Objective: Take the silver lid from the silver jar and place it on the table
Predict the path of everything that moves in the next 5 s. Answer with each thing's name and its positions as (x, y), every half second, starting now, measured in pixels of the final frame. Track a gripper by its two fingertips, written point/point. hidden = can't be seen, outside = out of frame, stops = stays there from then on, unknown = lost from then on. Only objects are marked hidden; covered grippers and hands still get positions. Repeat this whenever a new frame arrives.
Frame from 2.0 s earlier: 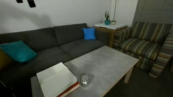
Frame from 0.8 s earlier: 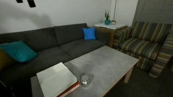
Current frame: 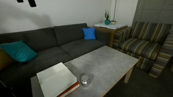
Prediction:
gripper: (35, 6)/(23, 2) (45, 10)/(32, 6) (52, 13)/(39, 9) (56, 17)/(43, 14) (67, 36)/(55, 31) (70, 38)/(58, 34) (77, 46)/(65, 41) (86, 61)/(75, 54) (88, 62)/(78, 56) (88, 68)/(80, 62) (88, 71)/(80, 66)

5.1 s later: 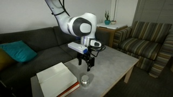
silver lid: (85, 79) (85, 79) (85, 79) (85, 79) (85, 79) (85, 79) (85, 79) (85, 78) (86, 77) (81, 78) (77, 79)
gripper: (89, 71)/(80, 65) (93, 70)/(86, 65) (93, 73)/(87, 67) (91, 77)/(85, 71) (90, 78)/(84, 72) (89, 80)/(83, 74) (88, 82)/(82, 75) (88, 82)/(83, 77) (89, 80)/(84, 76) (89, 73)/(84, 69) (79, 78)/(75, 73)

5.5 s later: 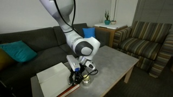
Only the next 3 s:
silver lid: (72, 81) (77, 86) (81, 90) (82, 91) (84, 92) stops
gripper: (73, 86)/(71, 79) (79, 93)/(77, 86) (83, 96)/(80, 90) outside/(82, 92) (87, 96)/(83, 88) (89, 95)/(85, 86) (92, 87)/(87, 80)

